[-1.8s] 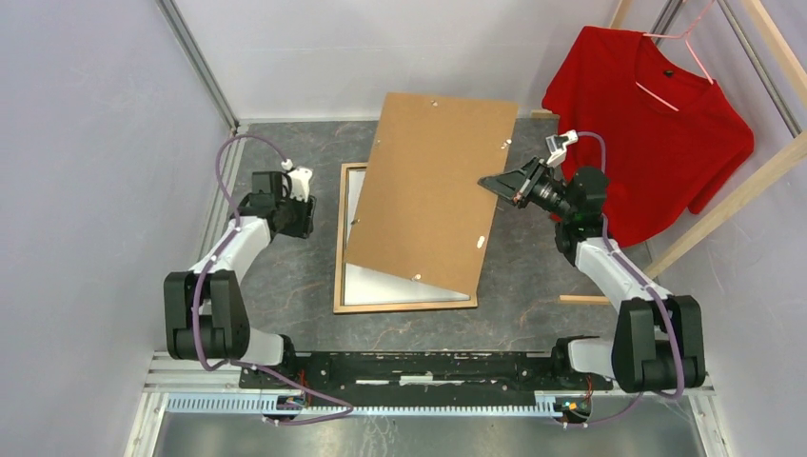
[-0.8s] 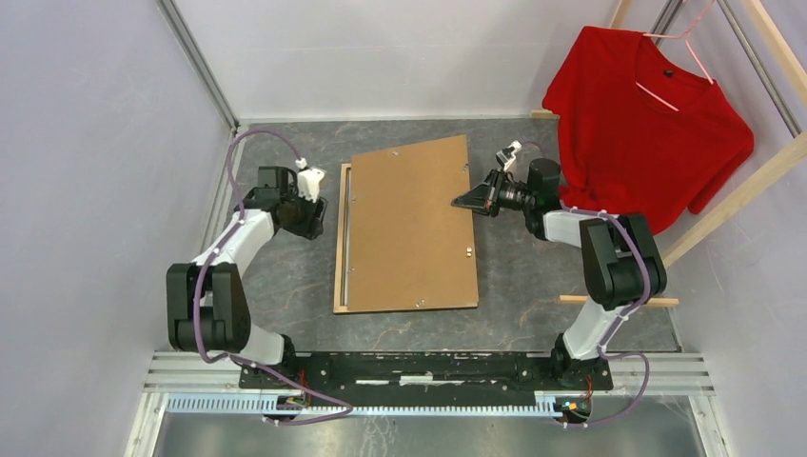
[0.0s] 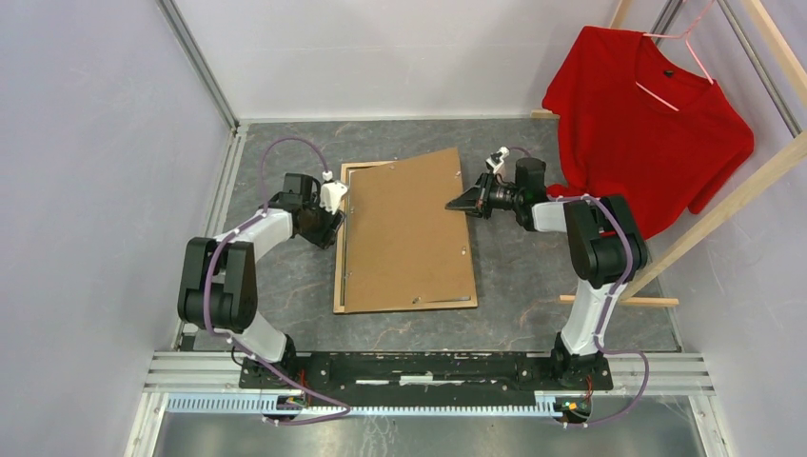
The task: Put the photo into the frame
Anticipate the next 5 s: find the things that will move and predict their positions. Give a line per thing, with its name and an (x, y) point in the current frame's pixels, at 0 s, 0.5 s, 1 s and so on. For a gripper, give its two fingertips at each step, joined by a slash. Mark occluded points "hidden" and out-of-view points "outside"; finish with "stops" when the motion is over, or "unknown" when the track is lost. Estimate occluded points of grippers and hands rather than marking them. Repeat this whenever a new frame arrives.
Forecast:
robot's left gripper: (317, 230)/(333, 241) (319, 233)/(332, 243) (320, 234)/(332, 243) (324, 235)/(335, 243) (328, 236)/(338, 245) (328, 238)/(336, 246) (324, 234)/(332, 242) (321, 233)/(329, 240) (325, 238)/(336, 248) (336, 239)/(344, 244) (338, 242)/(342, 244)
robot's right gripper: (447, 207)/(447, 207) (445, 206)/(445, 206) (445, 202)/(445, 202) (444, 202)/(444, 202) (445, 206)/(445, 206) (438, 207)/(448, 213) (432, 214)/(459, 216) (439, 205)/(469, 201) (444, 216)/(474, 213) (402, 245)/(417, 241) (362, 269)/(369, 267)

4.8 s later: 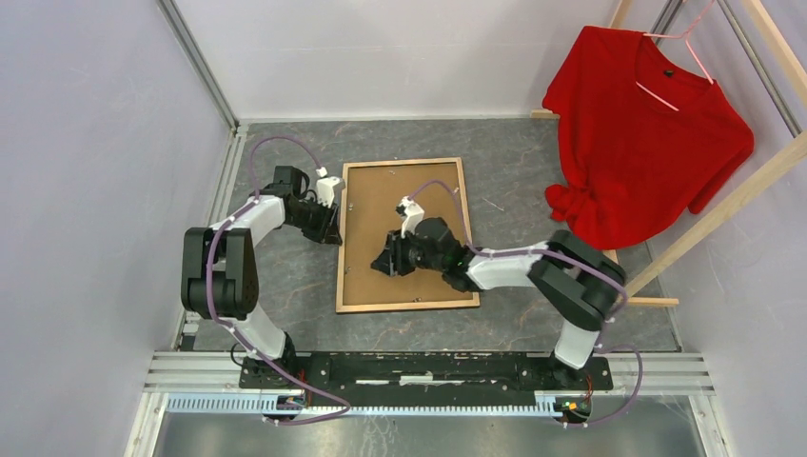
robot's left gripper: (337, 240)/(342, 242) (339, 241)/(340, 241) (339, 241)/(340, 242) (339, 242)/(340, 242) (339, 242)/(339, 242) (339, 242)/(339, 242) (339, 242)/(339, 242) (339, 242)/(339, 242) (339, 242)/(339, 242) (334, 230)/(341, 232) (342, 221)/(344, 222)
robot's right gripper: (373, 264)/(380, 261) (349, 264)/(356, 261) (346, 274)/(354, 270) (342, 272)/(349, 269) (343, 271)/(348, 269) (345, 274)/(351, 271) (343, 274)/(349, 271) (342, 273)/(347, 270) (340, 270)/(345, 268) (353, 220)/(363, 218) (348, 203)/(359, 201)

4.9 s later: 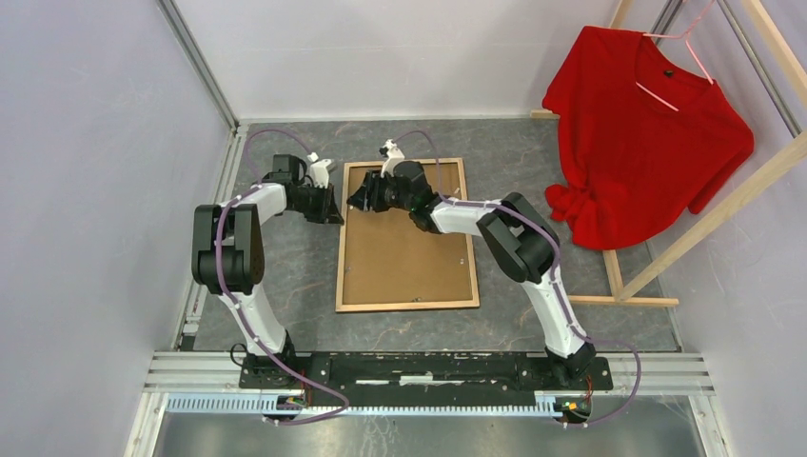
robot's left gripper: (342, 222)/(344, 222) (342, 221)/(342, 221) (342, 221)/(342, 221) (342, 221)/(342, 221) (342, 221)/(342, 221) (342, 221)/(342, 221) (341, 221)/(341, 221) (332, 247)/(335, 248) (351, 266)/(354, 270) (370, 300)/(373, 314) (318, 218)/(326, 231)
robot's right gripper: (348, 201)/(359, 199) (346, 207)/(357, 205) (342, 205)/(353, 204) (342, 204)/(352, 203) (346, 208)/(358, 207) (342, 204)/(353, 204) (343, 202)/(358, 203) (446, 163)/(470, 171) (432, 172)/(455, 180) (398, 173)/(422, 177) (444, 200)/(472, 204)

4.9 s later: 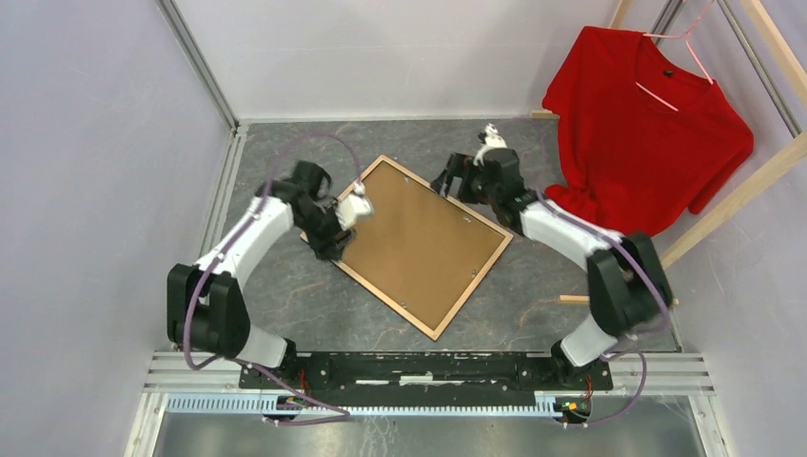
brown backing board: (407, 240) (407, 240) (408, 242) (411, 253) (417, 260) stops
wooden picture frame: (407, 240) (407, 240) (408, 242) (411, 253) (417, 260) stops
robot's left gripper: (334, 243)/(340, 260) (295, 188)/(300, 191) (309, 213)/(314, 215) (313, 264)/(316, 268) (314, 272)/(320, 280) (324, 260)/(331, 265) stops
robot's right gripper: (432, 185)/(460, 189) (479, 250)/(508, 255) (473, 257)/(498, 265) (474, 232)/(501, 241) (480, 197)/(510, 205) (406, 243)/(430, 237) (354, 266)/(372, 261) (331, 277)/(349, 271) (328, 276)/(346, 270) (325, 274)/(343, 269) (322, 275)/(338, 269)

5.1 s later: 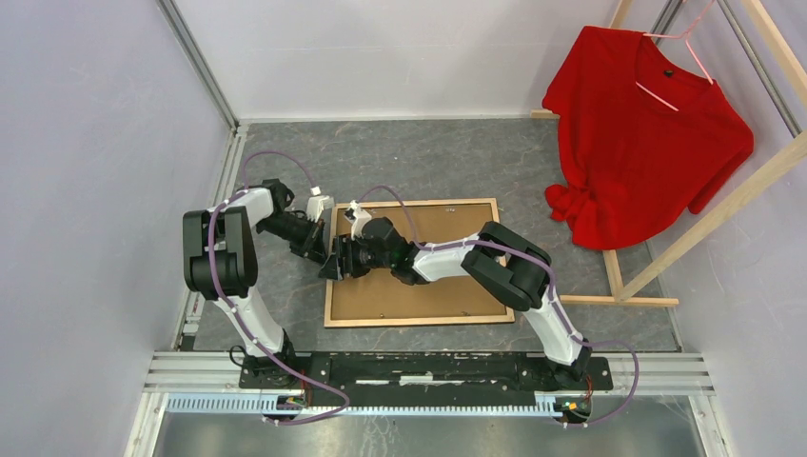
brown backing board: (417, 260) (417, 260) (417, 260) (417, 260) (417, 260) (417, 260) (419, 256) (410, 249) (401, 246) stops
wooden picture frame: (417, 260) (417, 260) (417, 260) (417, 260) (417, 260) (417, 260) (419, 256) (410, 249) (401, 246) stops
robot's left gripper: (328, 264)/(329, 264) (328, 264)/(329, 264) (328, 264)/(329, 264) (328, 264)/(329, 264) (325, 264)/(326, 265) (314, 279)/(317, 283) (328, 292)/(330, 297) (342, 319)/(342, 330) (334, 262)/(336, 277) (284, 218)/(288, 221) (310, 239)/(312, 241)
robot's right gripper: (320, 276)/(336, 271) (327, 263)/(345, 258) (330, 284)/(348, 276) (318, 283)/(336, 275) (317, 280)/(335, 272) (427, 185)/(454, 189) (475, 212)/(502, 223) (421, 172)/(447, 178) (444, 165)/(473, 171) (469, 250)/(496, 255) (461, 241)/(484, 249)

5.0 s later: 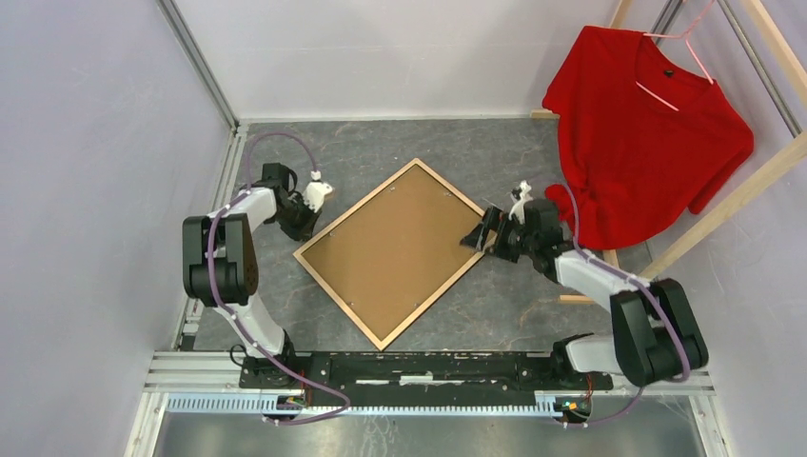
brown backing board: (401, 246) (423, 259) (427, 261) (420, 255) (411, 252) stops
wooden picture frame: (401, 246) (423, 259) (427, 261) (420, 255) (411, 252) stops
robot's left gripper: (310, 239)/(312, 240) (330, 284)/(331, 286) (323, 256)/(328, 262) (331, 276)/(334, 280) (333, 289)/(334, 293) (336, 279)/(337, 282) (337, 282)/(338, 283) (336, 279)/(336, 280) (335, 280)/(335, 281) (335, 281)/(335, 281) (329, 257)/(330, 258)
robot's right gripper: (461, 243)/(484, 251) (456, 200)/(479, 209) (487, 242)/(515, 250) (472, 232)/(495, 243) (460, 202)/(485, 211) (404, 246)/(427, 243) (345, 288)/(364, 283) (333, 287)/(352, 283) (330, 286)/(349, 282) (327, 284)/(346, 281) (349, 251)/(368, 249)

